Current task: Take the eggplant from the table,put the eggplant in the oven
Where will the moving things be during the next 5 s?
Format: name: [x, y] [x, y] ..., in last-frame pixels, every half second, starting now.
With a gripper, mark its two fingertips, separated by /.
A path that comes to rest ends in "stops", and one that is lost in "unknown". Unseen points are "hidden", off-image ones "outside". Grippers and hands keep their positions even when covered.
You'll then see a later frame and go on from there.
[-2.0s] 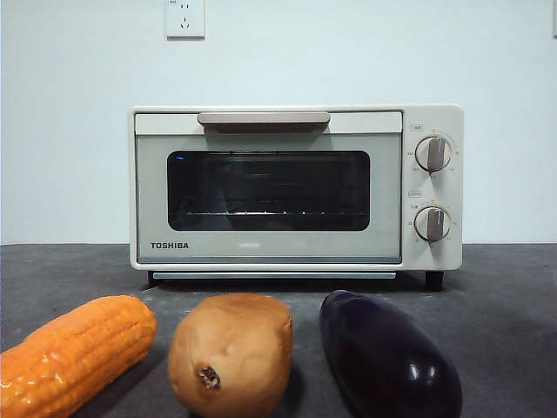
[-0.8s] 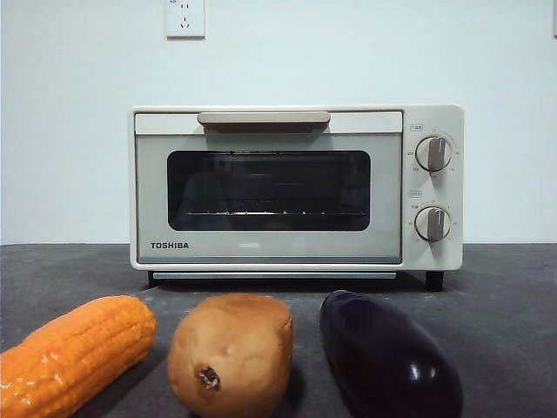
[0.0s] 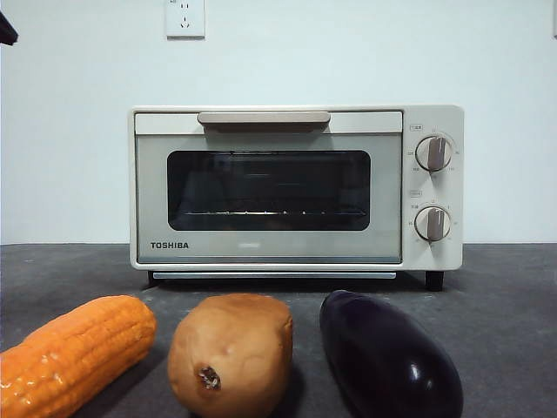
purple eggplant: [389, 360] [389, 360] [389, 360] [404, 359] [458, 253] [486, 104] hidden hidden hidden hidden [350, 57]
oven door with glass window: [268, 187] [268, 187] [268, 187] [268, 187] [268, 187] [268, 187] [267, 191] [265, 199] [262, 254] [260, 280] [260, 280]
left gripper: [12, 44]/[17, 37] [32, 48]/[37, 40] [34, 52]/[39, 44] [33, 54]/[38, 46] [61, 53]/[66, 46] [159, 55]/[164, 50] [231, 86]/[237, 82] [223, 139]/[230, 136] [180, 89]/[186, 86] [75, 107]/[82, 102] [14, 169]/[21, 163]
right gripper: outside [477, 53]/[553, 78] [338, 217]/[420, 239] [316, 338]/[395, 327] [360, 257]/[415, 234] [393, 111]/[446, 87] outside outside outside outside [278, 49]/[312, 37]

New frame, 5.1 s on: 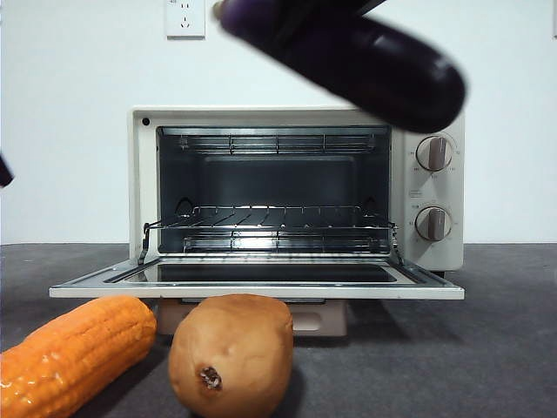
purple eggplant: [350, 57] [298, 165] [282, 187] [290, 198] [290, 198] [290, 198] [290, 196] [291, 188] [290, 184] [284, 192] [284, 192]
oven door with glass window: [260, 280] [260, 280] [260, 280] [260, 280] [260, 280] [260, 280] [261, 272] [265, 233] [269, 188] stops
left gripper: [4, 185]/[12, 179] [14, 212]/[22, 205] [19, 220]/[27, 212] [21, 219]/[28, 211] [28, 249]/[35, 242] [44, 313]/[53, 305] [70, 312]/[78, 304] [106, 262]/[112, 255] [140, 164]/[145, 158] [141, 111]/[146, 105] [111, 70]/[117, 63]
right gripper: [278, 49]/[312, 37] [257, 175]/[275, 162] [245, 197]/[267, 182] [233, 196]/[256, 179] [218, 179]/[235, 160] outside outside outside outside outside [440, 50]/[450, 57]

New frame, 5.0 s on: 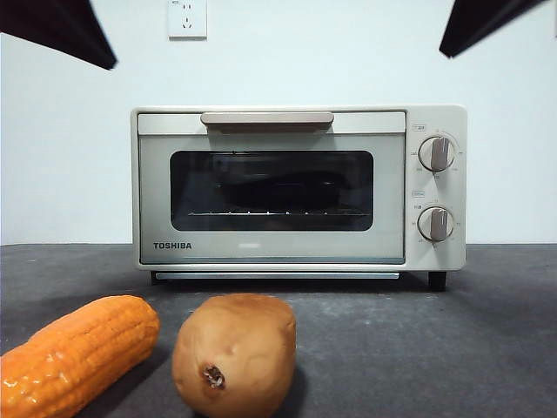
left gripper: [110, 69]/[116, 61] [24, 112]/[31, 104] [3, 110]/[7, 102] outside outside outside outside outside outside outside outside
right gripper: [440, 50]/[450, 57] [477, 77]/[483, 85] [493, 113]/[497, 123] [494, 116]/[498, 126] [491, 111]/[495, 121] [491, 109]/[494, 119] [491, 109]/[494, 118] [491, 109]/[494, 118] outside outside outside

